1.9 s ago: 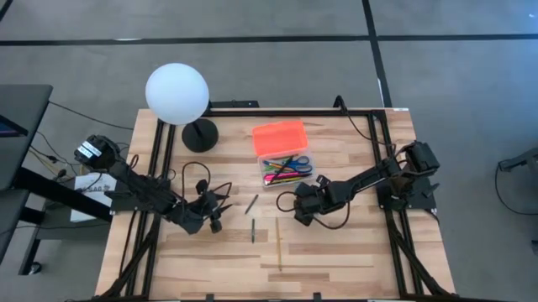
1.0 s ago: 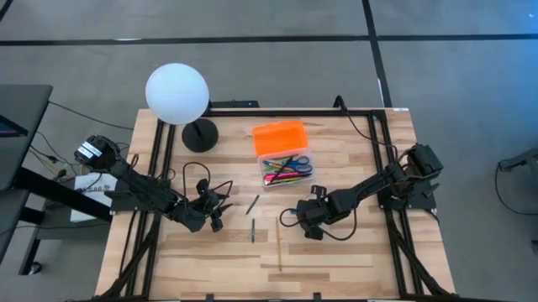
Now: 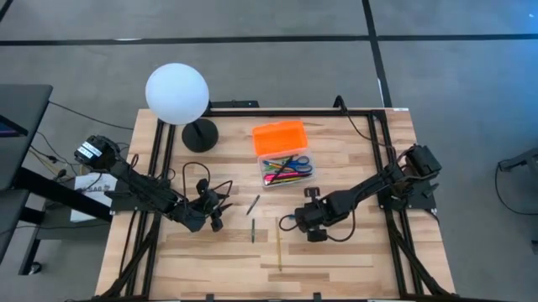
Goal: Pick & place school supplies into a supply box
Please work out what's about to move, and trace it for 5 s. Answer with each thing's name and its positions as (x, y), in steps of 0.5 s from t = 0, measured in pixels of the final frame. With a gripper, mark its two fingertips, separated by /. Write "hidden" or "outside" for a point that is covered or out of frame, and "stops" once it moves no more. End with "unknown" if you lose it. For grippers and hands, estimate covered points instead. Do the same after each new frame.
blue marker: (307, 216) (296, 194) hidden hidden hidden (285, 174) stops
robot's left gripper: (230, 197)/(233, 203) (230, 197)/(233, 204) (230, 197)/(233, 204) (230, 197)/(233, 204) (230, 197)/(233, 204) (233, 199)/(235, 206) (245, 200)/(247, 207) (254, 194)/(257, 201) (255, 196)/(258, 202) (255, 199)/(258, 205) (248, 201)/(251, 206)
robot's right gripper: (305, 216)/(305, 215) (292, 200)/(292, 198) (287, 169)/(288, 166) (287, 162)/(288, 159) (287, 168)/(288, 160) (281, 186)/(281, 178) (300, 197)/(299, 189) (312, 212)/(310, 205) (311, 222)/(309, 214) stops

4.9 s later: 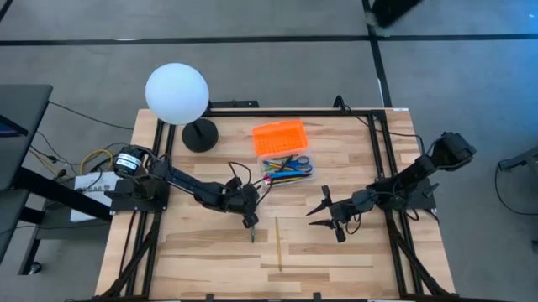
robot's left gripper: (248, 201)/(251, 207) (249, 204)/(249, 204) (245, 208)/(245, 209) (236, 213)/(236, 215) (235, 213)/(235, 214) (242, 215)/(242, 215) (271, 186)/(271, 186) (280, 163)/(280, 164) (278, 164)/(278, 166) (273, 166)/(274, 173) (252, 202)/(253, 210)
robot's right gripper: (308, 223)/(306, 216) (308, 223)/(306, 216) (308, 224)/(306, 216) (305, 220)/(303, 213) (304, 220)/(303, 213) (304, 220)/(303, 213) (305, 220)/(303, 213) (305, 220)/(303, 213) (305, 220)/(303, 213) (302, 225)/(300, 218) (296, 238)/(292, 231)

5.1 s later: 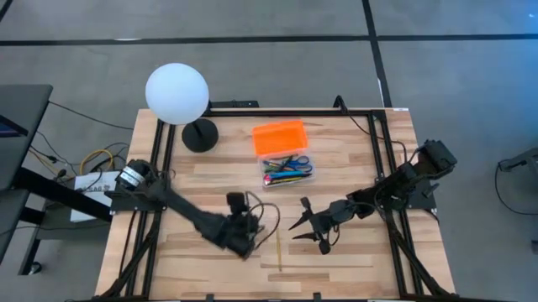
yellow pencil: (278, 243) (278, 243) (278, 243) (278, 243) (278, 243) (278, 243) (278, 243) (278, 243) (280, 243) (288, 243) (292, 243)
robot's left gripper: (251, 207)/(252, 214) (240, 220)/(241, 227) stops
robot's right gripper: (292, 238)/(289, 231) (269, 234)/(270, 227) (275, 231)/(278, 225) (279, 230)/(283, 224) (275, 231)/(279, 226) (278, 231)/(282, 225) (277, 234)/(281, 229) (281, 241)/(282, 236) (285, 244)/(285, 240) (298, 244)/(298, 240) (306, 242)/(305, 239)

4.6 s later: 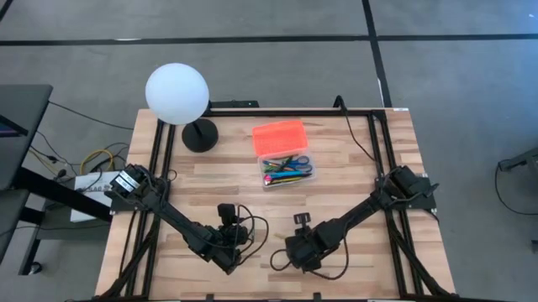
yellow pencil: (291, 243) (293, 243) (294, 243) (295, 243) (296, 237) (293, 218) (290, 201) (288, 188) (287, 174) (287, 172) (288, 170)
robot's left gripper: (244, 218)/(245, 226) (244, 218)/(245, 226) (244, 218)/(245, 226) (244, 218)/(245, 226) (244, 218)/(245, 226) (244, 218)/(245, 225) (244, 218)/(245, 225) (244, 218)/(245, 225) (244, 218)/(245, 225) (245, 218)/(246, 225) (254, 224)/(257, 232)
robot's right gripper: (301, 244)/(300, 240) (305, 241)/(305, 238) (304, 235)/(304, 234) (304, 234)/(304, 234) (307, 221)/(307, 221) (301, 191)/(301, 191) (298, 172)/(298, 172) (290, 167)/(290, 167) (291, 165)/(291, 163) (299, 168)/(300, 163) (326, 179)/(330, 173)

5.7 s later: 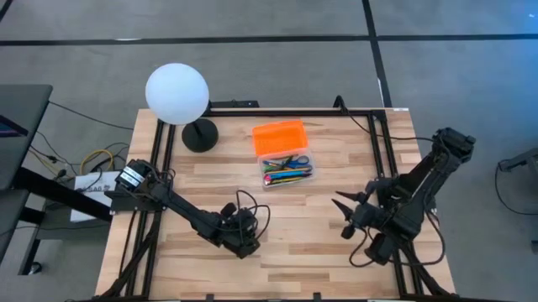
robot's left gripper: (252, 222)/(257, 228) (249, 222)/(254, 227) (246, 224)/(250, 229) (245, 226)/(245, 228) (244, 227)/(244, 229) (245, 226)/(245, 227) (258, 220)/(258, 220) (277, 174)/(277, 174) (280, 161)/(281, 162) stops
robot's right gripper: (332, 198)/(335, 192) (341, 211)/(343, 204) stops

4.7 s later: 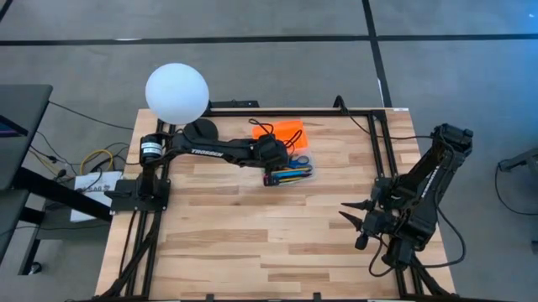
blue marker: (287, 174) (287, 174) (287, 176) (286, 182) (287, 193) (289, 207) (290, 211) (292, 212) (297, 216) (303, 218) (310, 219)
yellow pencil: (288, 170) (288, 170) (288, 171) (286, 177) (285, 187) (285, 200) (286, 202) (288, 202) (292, 206) (296, 211) (300, 215)
clear supply box with orange lid: (283, 154) (283, 154) (283, 153) (280, 158) (277, 169) (274, 180) (275, 183) (275, 185) (276, 194) (277, 200) (279, 207)
robot's left gripper: (280, 161)/(280, 162) (277, 157)/(278, 164) (274, 167)/(274, 173) (274, 174)/(275, 181) (271, 188)/(271, 194) (276, 206)/(276, 213) (269, 190)/(269, 197) (259, 178)/(260, 185) (260, 198)/(260, 204) (271, 218)/(270, 225) (269, 216)/(267, 223)

